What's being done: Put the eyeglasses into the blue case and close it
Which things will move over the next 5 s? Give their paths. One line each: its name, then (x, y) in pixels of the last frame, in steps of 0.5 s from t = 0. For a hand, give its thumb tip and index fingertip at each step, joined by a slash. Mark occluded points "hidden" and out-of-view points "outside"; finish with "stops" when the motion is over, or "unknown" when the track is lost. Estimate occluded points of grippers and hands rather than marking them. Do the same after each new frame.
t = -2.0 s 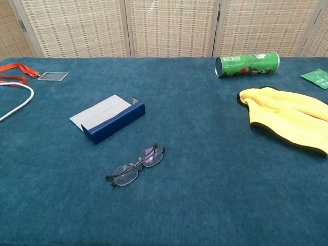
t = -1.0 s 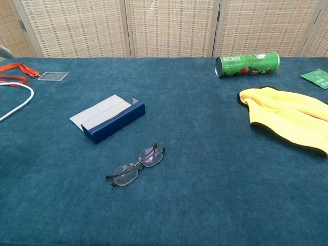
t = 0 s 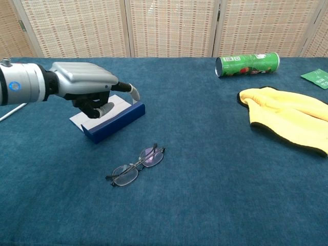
blue glasses case: (108, 118) (108, 118) (87, 115) (61, 118) (61, 118) (81, 124) (89, 119) stops
folded eyeglasses: (137, 166) (137, 166) (137, 166) (137, 166) (137, 166) (137, 166) (137, 166) (137, 166) (137, 166) (137, 166) (131, 163)
silver robot hand: (113, 105)/(138, 100) (119, 119)/(139, 116) (97, 110)/(115, 105) (59, 100)/(75, 95) (45, 121)/(64, 118) (86, 124)/(102, 121) (85, 107)/(100, 104) (83, 127)/(108, 102) (113, 146)/(134, 141) (114, 172)/(136, 171) (94, 179)/(115, 176)

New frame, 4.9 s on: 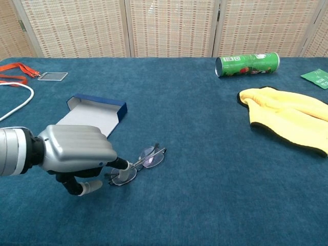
folded eyeglasses: (137, 166) (106, 154) (104, 153) (102, 153) (103, 156) (104, 161) (104, 161) (104, 160) (104, 157) (96, 137) (90, 121)
silver robot hand: (101, 183)/(122, 180) (67, 165)/(85, 162) (70, 150)/(89, 140) (80, 146)/(98, 131) (92, 160)/(107, 146) (92, 167)/(106, 154) (94, 162)/(103, 151) (99, 161)/(102, 155) (102, 156)/(102, 152) (95, 135)/(94, 132) (90, 120)/(90, 117)

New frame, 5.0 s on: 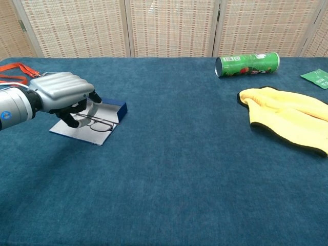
folded eyeglasses: (90, 121) (90, 117) (87, 117) (87, 116) (87, 116) (90, 114) (92, 112) (93, 111) (92, 109) stops
silver robot hand: (90, 120)/(90, 117) (90, 116)/(90, 112) (85, 116)/(95, 104) (80, 118)/(100, 87) (79, 118)/(102, 84) (84, 113)/(105, 80) (88, 110)/(106, 79) (97, 112)/(117, 80) (96, 109)/(113, 78) (96, 107)/(111, 74) (92, 109)/(112, 72)

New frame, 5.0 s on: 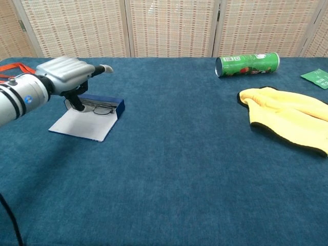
blue glasses case: (88, 117) (88, 117) (88, 117) (88, 117) (88, 116) (86, 111) (85, 101) (84, 95) (84, 95) (86, 92) (81, 102)
folded eyeglasses: (92, 108) (92, 108) (92, 108) (92, 108) (93, 107) (91, 102) (89, 96) (88, 93) (88, 93) (90, 92) (84, 103)
silver robot hand: (92, 109)/(112, 72) (94, 132)/(118, 92) (97, 140)/(122, 100) (98, 142)/(123, 103) (99, 142)/(122, 104) (97, 134)/(116, 98) (95, 118)/(109, 84) (89, 101)/(96, 78) (83, 103)/(82, 92) (87, 103)/(84, 98) (74, 114)/(70, 109)

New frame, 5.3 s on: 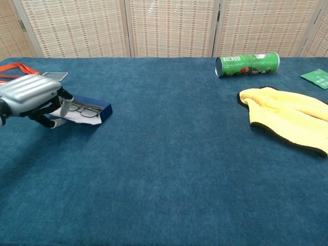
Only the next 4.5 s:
blue glasses case: (78, 108) (63, 116) (64, 111) (65, 106) (65, 107) (65, 107) (65, 108) (67, 109) (69, 110) (70, 111)
folded eyeglasses: (80, 109) (65, 118) hidden hidden hidden hidden hidden hidden hidden hidden
silver robot hand: (67, 120)/(63, 115) (50, 122)/(45, 117) (60, 109)/(58, 104) (68, 98)/(71, 92) (67, 99)/(81, 85) (62, 105)/(83, 81) (62, 114)/(73, 99) outside outside outside

